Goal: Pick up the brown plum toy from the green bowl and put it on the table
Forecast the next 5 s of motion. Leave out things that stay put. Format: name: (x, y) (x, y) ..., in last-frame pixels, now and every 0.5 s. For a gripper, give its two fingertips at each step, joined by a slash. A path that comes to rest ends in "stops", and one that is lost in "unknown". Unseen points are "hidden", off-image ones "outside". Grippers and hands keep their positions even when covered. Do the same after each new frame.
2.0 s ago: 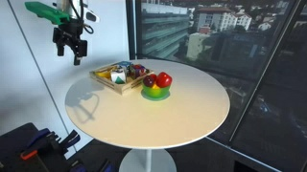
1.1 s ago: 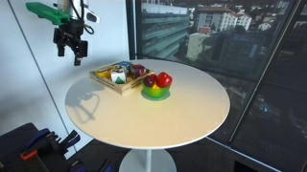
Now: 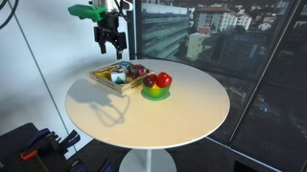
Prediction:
gripper: (119, 59)/(104, 54) (136, 62)/(123, 57) (148, 68)/(135, 64) (153, 74)/(141, 70) (155, 77)/(143, 73) (155, 79)/(143, 75) (153, 81)/(144, 78) (151, 77)/(148, 76) (150, 70)/(149, 70) (152, 71)/(145, 68) (151, 77)/(139, 72)

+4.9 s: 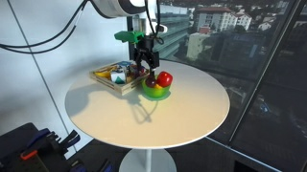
dark brown toy plum: (151, 82) (151, 82) (151, 82) (151, 82) (152, 81) (147, 75) (134, 74) (126, 81) (125, 89) (125, 94) (127, 97)
gripper: (152, 76)/(140, 71) (154, 81)/(141, 76) (156, 84)/(144, 78) (158, 84)/(147, 80) (157, 84)/(148, 80) (153, 77)/(145, 74) (140, 75)/(132, 73) (130, 85)/(122, 82) (129, 92)/(122, 88) (129, 97)/(121, 93) (129, 103)/(121, 99)

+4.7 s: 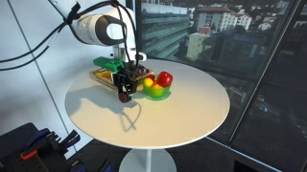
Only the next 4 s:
dark brown toy plum: (125, 97) (130, 98) (134, 99) (138, 99) (141, 99) (143, 99) stops
gripper: (129, 100)/(121, 96) (129, 104)/(121, 99) (132, 103)/(120, 96) (133, 99)/(121, 93) (128, 94)/(116, 88) (121, 86)/(108, 80) (116, 71)/(104, 67) (115, 59)/(102, 55) (114, 54)/(100, 51)

